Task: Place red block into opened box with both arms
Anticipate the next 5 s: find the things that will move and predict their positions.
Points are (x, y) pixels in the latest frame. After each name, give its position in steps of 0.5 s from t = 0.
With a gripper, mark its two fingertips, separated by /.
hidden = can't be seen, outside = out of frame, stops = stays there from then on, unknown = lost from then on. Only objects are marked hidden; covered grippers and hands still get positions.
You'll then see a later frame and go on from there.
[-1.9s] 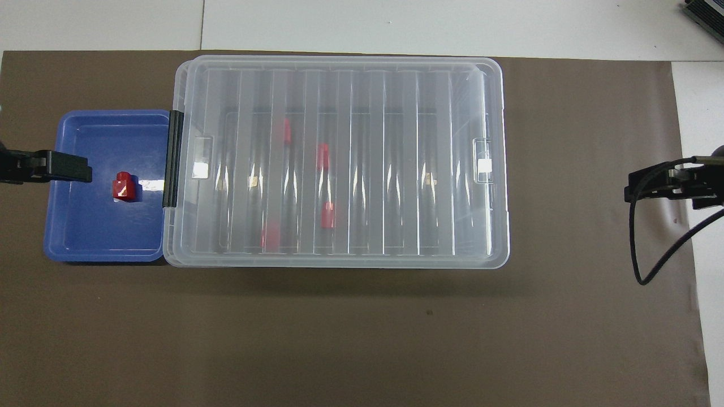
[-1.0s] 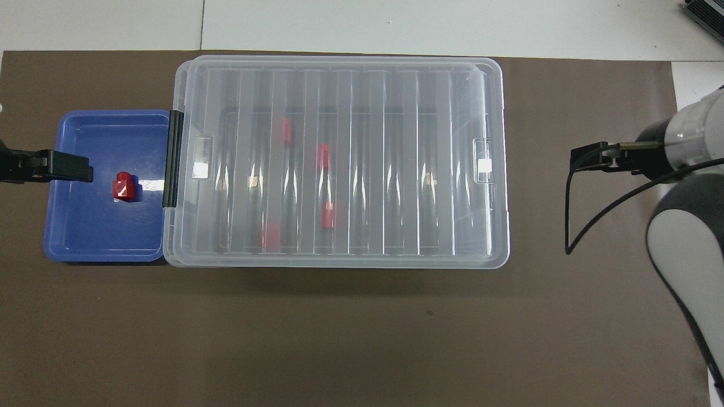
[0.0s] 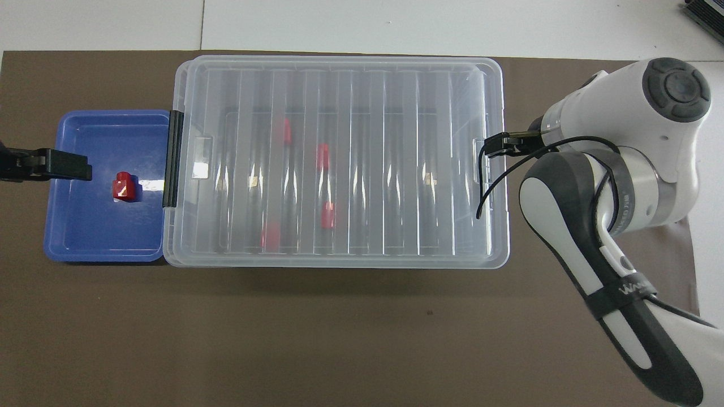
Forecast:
clear ribbed plastic lid: (340, 162) (362, 162) (381, 162) (404, 162) (426, 163) (439, 163) (450, 163) (456, 163) stops
robot's left gripper: (84, 171)/(18, 173) (84, 171)/(19, 173) (87, 171)/(21, 173) (85, 171)/(19, 173) (84, 170)/(18, 172) (84, 167)/(18, 169) (90, 155)/(29, 159) (91, 153)/(36, 155) (112, 166)/(65, 168) (124, 178)/(80, 181) (140, 183)/(100, 186)
robot's right gripper: (538, 152)/(493, 152) (560, 150)/(514, 149) (585, 151)/(538, 149) (611, 154)/(562, 151) (626, 157)/(576, 154) (643, 158)/(592, 154) (654, 160)/(603, 155) (662, 160)/(609, 156) (673, 159)/(618, 155) (686, 163)/(629, 154) (723, 202)/(659, 189)

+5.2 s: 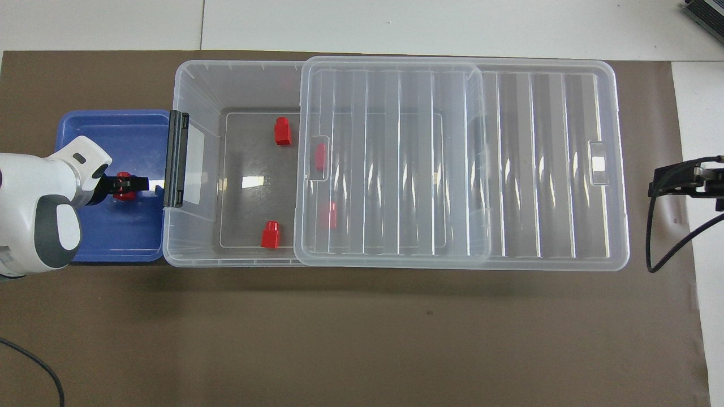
red block: (124, 187) (124, 183) (102, 164) (112, 145) (161, 134) (207, 140) (238, 155) (252, 170) stops
robot's left gripper: (141, 183)/(102, 186) (130, 182)/(116, 184) (112, 163)/(97, 164) (102, 136)/(84, 140) (169, 121)/(152, 129) (221, 128)/(205, 135) (250, 149)/(235, 154) (256, 163)/(242, 168) (258, 166)/(243, 170) (268, 166)/(231, 179) (254, 161)/(214, 178)
robot's right gripper: (707, 203)/(646, 190) (701, 204)/(640, 193) (697, 204)/(636, 196) stops

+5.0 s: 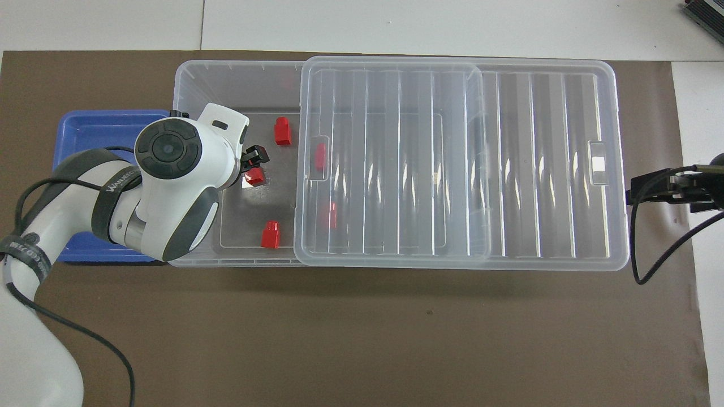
robot's left gripper: (253, 161)/(213, 178) (243, 145)/(201, 168) (159, 138)/(102, 153) (92, 149)/(29, 156) (101, 152)/(39, 156) (101, 152)/(39, 156) (99, 152)/(36, 155) (96, 156)/(33, 160) (81, 157)/(17, 162) (73, 158)/(9, 162) (79, 158)/(16, 161)
robot's right gripper: (691, 205)/(631, 198) (691, 205)/(631, 198) (691, 205)/(631, 198) (691, 205)/(631, 198) (691, 205)/(631, 198) (691, 205)/(631, 198) (691, 205)/(631, 198) (685, 196)/(635, 193) (681, 165)/(678, 165) (637, 146)/(637, 146) (612, 140)/(612, 140)

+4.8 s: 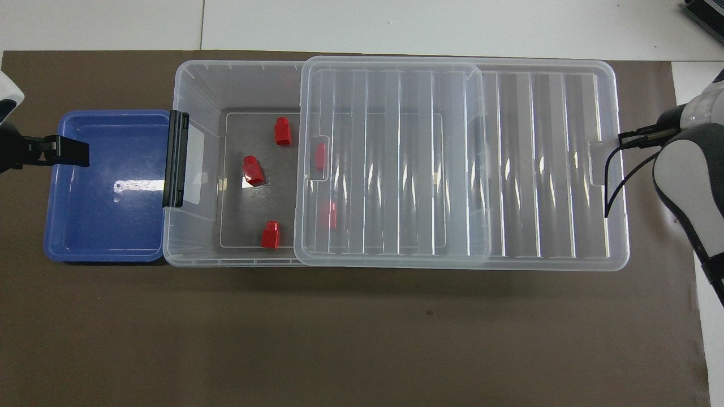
clear ribbed plastic lid: (460, 164) (426, 163) (392, 163) (363, 163) (347, 163) (340, 162) stops
robot's left gripper: (80, 158)/(16, 161) (76, 158)/(12, 161) (76, 158)/(12, 161) (76, 158)/(12, 161) (79, 158)/(15, 161) (80, 158)/(16, 161) (81, 158)/(18, 161) (97, 159)/(37, 163) (117, 165)/(56, 166) (116, 169)/(56, 170) (109, 173)/(47, 174)
robot's right gripper: (621, 142)/(621, 142) (590, 139)/(590, 139) (547, 141)/(547, 141) (516, 149)/(516, 149) (507, 153)/(507, 153) (519, 153)/(505, 155) (623, 149)/(569, 152) (690, 195)/(627, 195) (691, 197)/(629, 197) (692, 198)/(630, 198) (698, 197)/(635, 197)

